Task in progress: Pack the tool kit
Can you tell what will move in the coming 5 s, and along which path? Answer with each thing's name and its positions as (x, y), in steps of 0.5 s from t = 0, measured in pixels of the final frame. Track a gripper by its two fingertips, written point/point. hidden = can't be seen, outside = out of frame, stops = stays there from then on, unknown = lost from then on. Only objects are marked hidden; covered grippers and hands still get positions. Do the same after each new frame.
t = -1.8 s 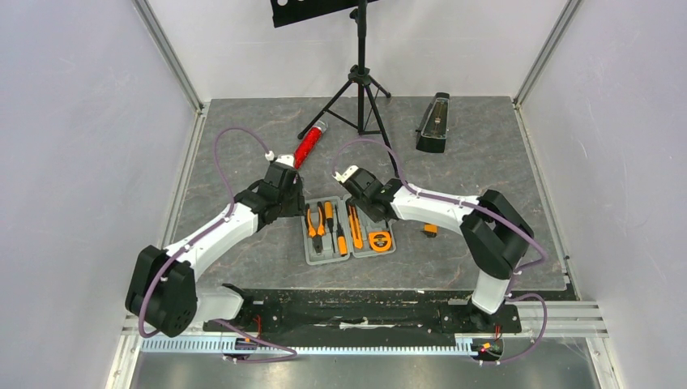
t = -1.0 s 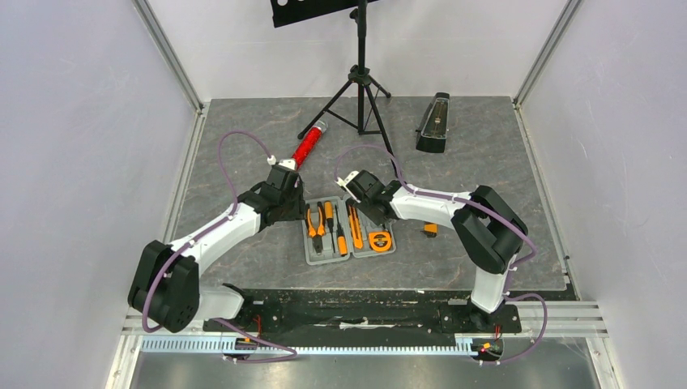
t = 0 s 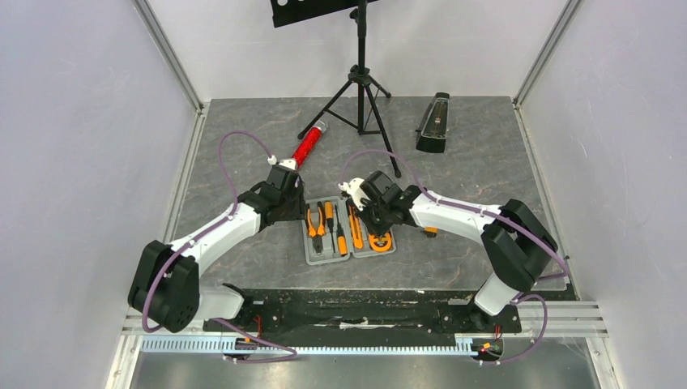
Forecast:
robot's right gripper: (370, 231)/(370, 231) (366, 240)/(366, 240) (375, 246)/(375, 246) (387, 238)/(389, 235) (377, 212)/(382, 207) (380, 220)/(387, 213) (388, 217)/(392, 212) (393, 214)/(393, 214) (397, 211)/(397, 211) (397, 211)/(401, 208) (391, 202)/(396, 200)

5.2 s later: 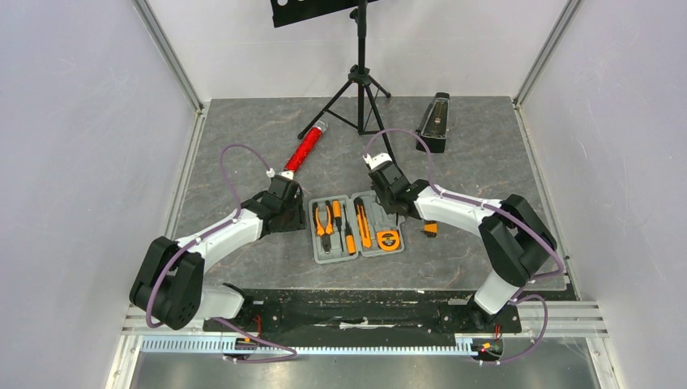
robot's left gripper: (289, 225)/(304, 223) (289, 225)/(304, 223) (289, 225)/(304, 223) (289, 225)/(304, 223) (290, 224)/(305, 222) (287, 200)/(303, 198) (263, 178)/(282, 179) (260, 182)/(279, 184) stops
robot's right gripper: (390, 202)/(395, 200) (394, 206)/(395, 205) (393, 205)/(393, 205) (409, 221)/(409, 221) (410, 236)/(413, 235) (411, 221)/(421, 218) (428, 218)/(444, 217) (423, 229)/(441, 228) (422, 225)/(439, 224) (422, 217)/(440, 220) (425, 224)/(440, 227)

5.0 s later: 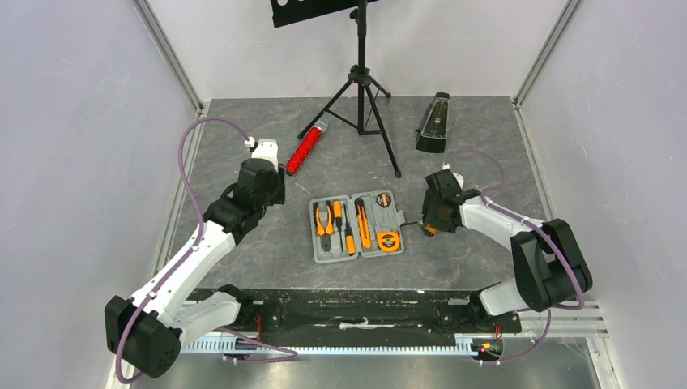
hex key set in orange holder: (430, 227) (432, 227) (432, 226) (432, 226) (433, 226) (434, 226) (435, 213) (415, 198) (392, 204) (389, 215) (390, 218)
robot's right gripper: (425, 224)/(440, 227) (431, 220)/(440, 222) (429, 211)/(444, 213) (426, 218)/(444, 220) (424, 223)/(441, 225) (429, 226)/(439, 228) (432, 218)/(441, 218) (416, 189)/(426, 189) (383, 205)/(393, 203) (386, 219)/(395, 218) (383, 218)/(395, 216)

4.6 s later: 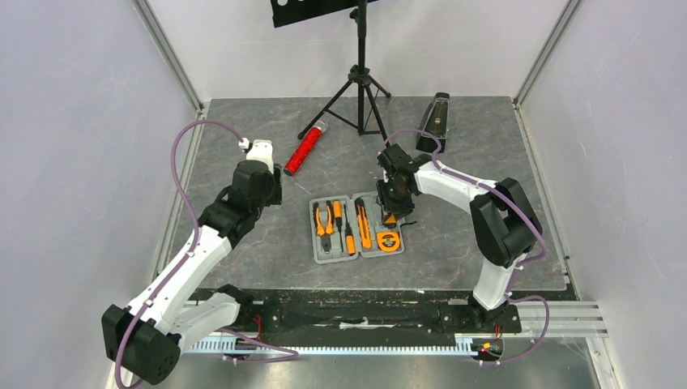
robot's left gripper: (258, 184)/(276, 185) (258, 184)/(276, 185) (258, 184)/(276, 185) (268, 188)/(286, 189) (282, 207)/(298, 206) (283, 206)/(299, 206) (275, 195)/(292, 195) (272, 195)/(289, 194) stops
robot's right gripper: (385, 219)/(394, 218) (383, 218)/(395, 216) (388, 208)/(393, 207) (383, 212)/(386, 211) (383, 215)/(383, 215) (384, 216)/(384, 216) (388, 219)/(388, 219) (388, 218)/(388, 218) (386, 219)/(386, 219) (388, 215)/(388, 215) (400, 216)/(400, 216)

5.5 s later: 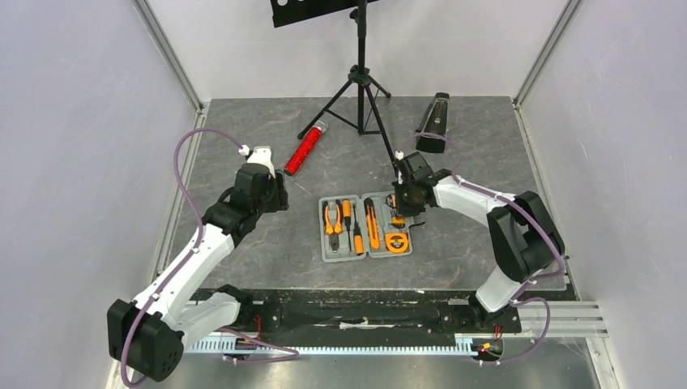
robot's left gripper: (268, 195)/(285, 194) (268, 195)/(285, 194) (270, 195)/(287, 194) (269, 195)/(286, 194) (270, 195)/(287, 194) (273, 196)/(289, 196) (274, 197)/(290, 196) (274, 197)/(290, 196) (281, 201)/(297, 201) (303, 218)/(317, 214) (315, 228)/(323, 226)
robot's right gripper: (400, 219)/(400, 219) (404, 203)/(416, 202) (414, 221)/(431, 230) (405, 212)/(417, 218) (388, 207)/(398, 208) (397, 200)/(409, 200) (404, 222)/(410, 222) (405, 224)/(408, 224) (403, 222)/(403, 222) (396, 219)/(400, 218) (392, 220)/(398, 219)

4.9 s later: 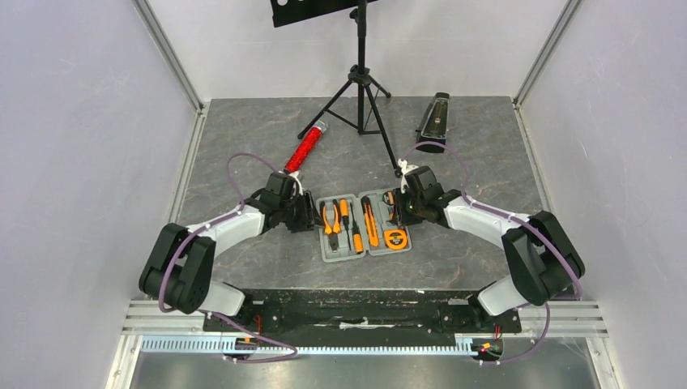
grey plastic tool case: (364, 226) (363, 226) (352, 224) (336, 221) (333, 223) (335, 222) (347, 220) (356, 218) (364, 216) (372, 215) (373, 220)
hex key set in orange holder: (396, 217) (395, 217) (385, 221) (370, 224) (368, 224) (370, 222) (381, 213) (387, 206) (393, 200) (396, 208) hidden
robot's left gripper: (314, 227)/(324, 224) (321, 227)/(321, 227) (313, 222)/(313, 222) (305, 197)/(305, 197) (310, 192)/(314, 193) (286, 201)/(292, 198) (297, 212)/(302, 209) (311, 221)/(316, 218) (322, 223)/(332, 216) (332, 210)/(339, 202) (365, 197)/(371, 192)
robot's right gripper: (393, 220)/(398, 219) (388, 213)/(395, 211) (385, 196)/(400, 193) (384, 228)/(395, 229) (374, 222)/(381, 224) (375, 227)/(379, 228) (389, 215)/(389, 215) (399, 197)/(399, 197) (400, 198)/(400, 198) (408, 203)/(408, 203) (391, 219)/(391, 219)

